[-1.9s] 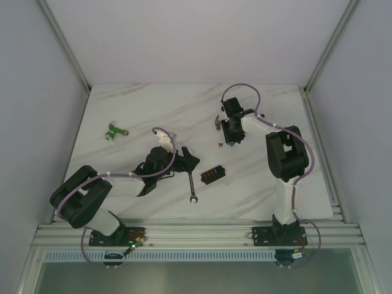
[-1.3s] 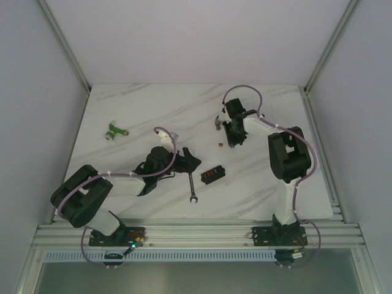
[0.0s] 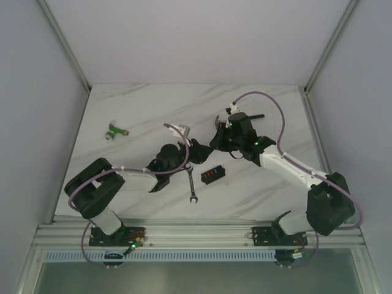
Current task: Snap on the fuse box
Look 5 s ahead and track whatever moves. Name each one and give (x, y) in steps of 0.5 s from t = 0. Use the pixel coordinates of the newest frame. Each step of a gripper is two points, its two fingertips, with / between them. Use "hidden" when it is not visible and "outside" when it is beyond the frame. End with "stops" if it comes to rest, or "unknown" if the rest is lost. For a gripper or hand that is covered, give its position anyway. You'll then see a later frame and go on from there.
blue blade fuse: hidden hidden hidden (209, 148) (211, 162) (211, 170) (211, 171) (211, 171) (210, 171) hidden hidden
robot's left gripper: (208, 146)/(213, 148) (210, 147)/(212, 147) (212, 148)/(212, 148) (209, 149)/(209, 149) (211, 165)/(211, 165) (212, 173)/(212, 173) (213, 174)/(213, 174) (214, 174)/(214, 174) (211, 164)/(214, 176) (200, 165)/(209, 177) (202, 167)/(210, 178)
robot's right gripper: (211, 143)/(215, 144) (209, 144)/(212, 145) (209, 145)/(214, 146) (215, 141)/(229, 138) (216, 162)/(224, 151) (212, 172)/(214, 163) (212, 174)/(212, 170) (212, 172)/(212, 171) (213, 168)/(213, 167) (221, 161)/(221, 161) (224, 163)/(224, 163)

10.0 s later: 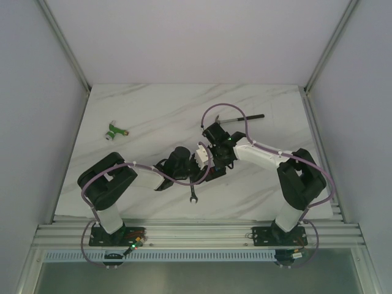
blue blade fuse: (219, 168) hidden hidden hidden hidden (219, 168) (219, 168) (219, 168) (217, 168) (211, 168) (211, 168)
black fuse box: (214, 173) (214, 173) (214, 173) (214, 173) (214, 173) (214, 173) (214, 173) (214, 173) (212, 173) (205, 173) (205, 173)
robot's left gripper: (207, 169)/(211, 176) (207, 169)/(211, 176) (207, 169)/(211, 176) (207, 169)/(211, 176) (207, 169)/(211, 176) (207, 169)/(211, 176) (207, 169)/(211, 176) (207, 169)/(211, 176) (205, 170)/(209, 177) (198, 170)/(205, 181) (193, 163)/(205, 174)
robot's right gripper: (220, 168)/(220, 168) (220, 169)/(221, 169) (220, 169)/(220, 169) (218, 169)/(220, 168) (218, 167)/(222, 166) (220, 165)/(221, 165) (219, 166)/(219, 166) (219, 167)/(219, 167) (215, 166)/(217, 165) (216, 148)/(225, 145) (214, 142)/(225, 141)

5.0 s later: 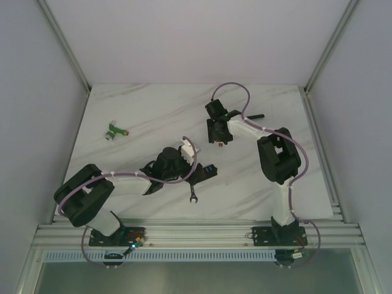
orange blade fuse: (221, 145) (221, 145) (221, 146) (221, 147) (213, 144) hidden hidden hidden (208, 153) (209, 156) (210, 159)
robot's left gripper: (194, 163)/(205, 174) (192, 161)/(204, 171) (193, 160)/(205, 169) (194, 156)/(206, 163) (199, 151)/(206, 153) (201, 145)/(206, 146) (202, 145)/(204, 145) (205, 146)/(205, 146) (205, 148)/(205, 148) (208, 156)/(208, 156) (209, 160)/(209, 160)
robot's right gripper: (214, 142)/(225, 141) (217, 143)/(224, 143) (219, 143)/(224, 143) (222, 146)/(226, 146) (211, 140)/(215, 140) (204, 140)/(208, 141) (202, 142)/(206, 143) (203, 143)/(208, 144) (213, 141)/(220, 139) (211, 155)/(214, 149) (211, 161)/(211, 157)

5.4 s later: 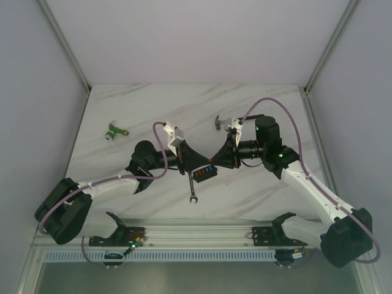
robot's left gripper: (210, 161)/(210, 161) (211, 162)/(211, 162) (211, 164)/(211, 164) (204, 161)/(207, 170) (191, 160)/(201, 172) (193, 166)/(203, 177) (195, 168)/(203, 179) (198, 170)/(204, 179) (199, 170)/(205, 179) stops
robot's right gripper: (210, 162)/(211, 160) (211, 163)/(211, 159) (211, 163)/(211, 162) (212, 160)/(213, 159) (219, 153)/(219, 153) (219, 160)/(219, 160) (214, 164)/(215, 164) stops

